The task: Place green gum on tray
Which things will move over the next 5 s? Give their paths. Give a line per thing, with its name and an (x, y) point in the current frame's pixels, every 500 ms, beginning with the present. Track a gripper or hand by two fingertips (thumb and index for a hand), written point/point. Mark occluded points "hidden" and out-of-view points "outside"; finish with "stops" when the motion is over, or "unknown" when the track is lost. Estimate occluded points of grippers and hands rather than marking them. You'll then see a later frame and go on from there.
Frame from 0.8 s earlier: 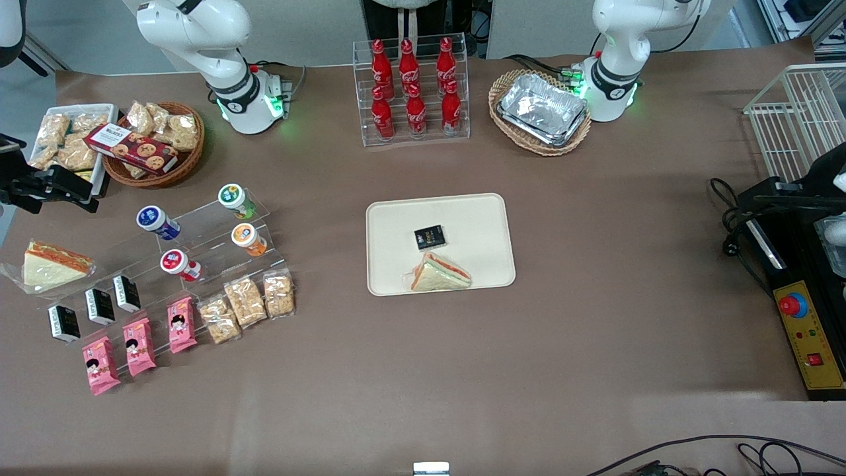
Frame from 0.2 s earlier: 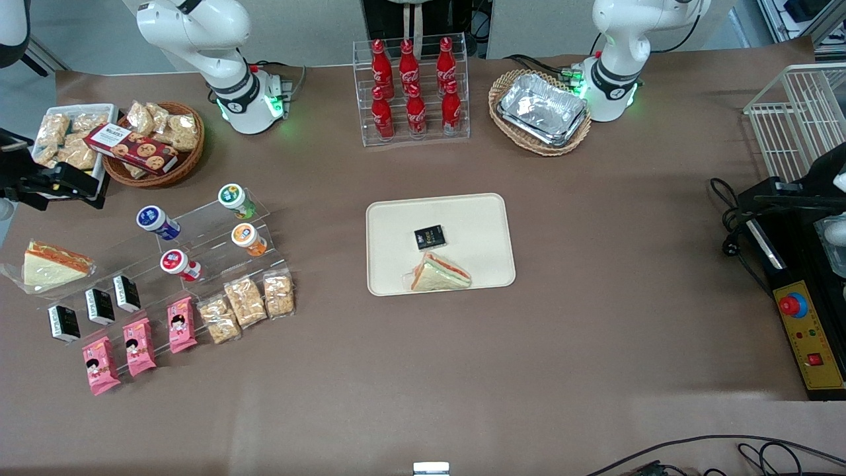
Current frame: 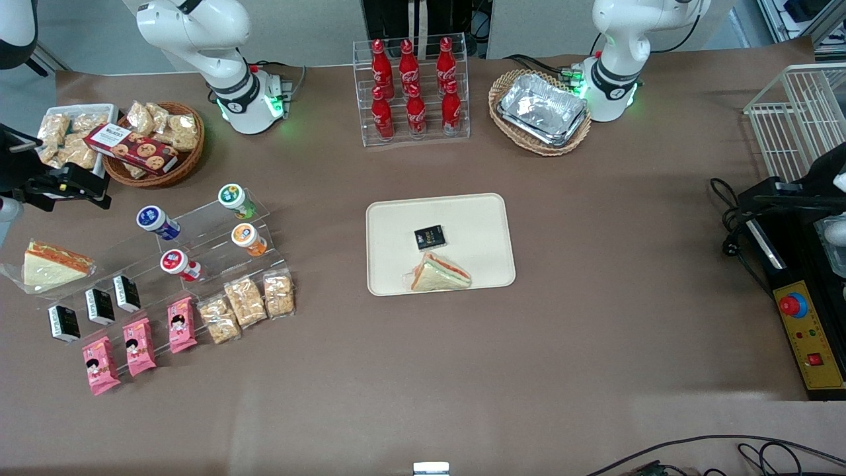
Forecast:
gripper: (57, 206)/(108, 204) (82, 194)/(132, 192) (147, 153)/(194, 153) (163, 146)/(207, 145) (186, 170)/(227, 170) (204, 192)/(242, 192) (210, 196)/(246, 198) (213, 196)/(249, 197) (215, 195)/(250, 198) (218, 195)/(253, 198) (226, 195)/(253, 198)

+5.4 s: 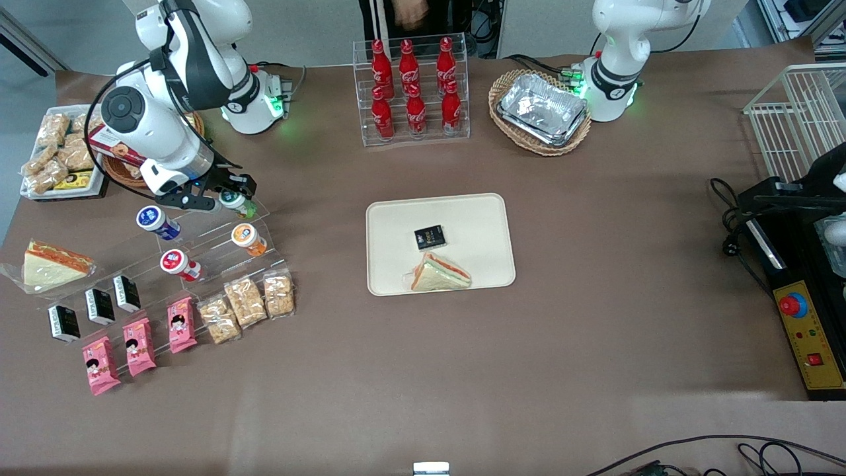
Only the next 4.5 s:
green gum bottle: (237, 201) (209, 187) (204, 164) (288, 176) (366, 217) (379, 217) (391, 218) stops
human hand on the left: (423, 16)/(416, 28) (394, 35)/(387, 47) (376, 29)/(369, 40) (366, 23)/(360, 33) (363, 35)/(357, 45) (374, 33)/(368, 42) (385, 31)/(379, 40) stops
human hand on the right: outside outside (469, 10)/(474, 19) (467, 6)/(472, 14) (459, 10)/(464, 18) (470, 8)/(475, 16) (481, 6)/(485, 14) (484, 4)/(488, 11) stops
gripper: (230, 194)/(251, 197) (201, 180)/(224, 181) (170, 151)/(199, 150) (287, 156)/(315, 160) (358, 207)/(381, 210) (379, 215)/(399, 217) (386, 213)/(407, 214) (377, 217)/(410, 220) (274, 229)/(316, 235) (95, 252)/(143, 253)

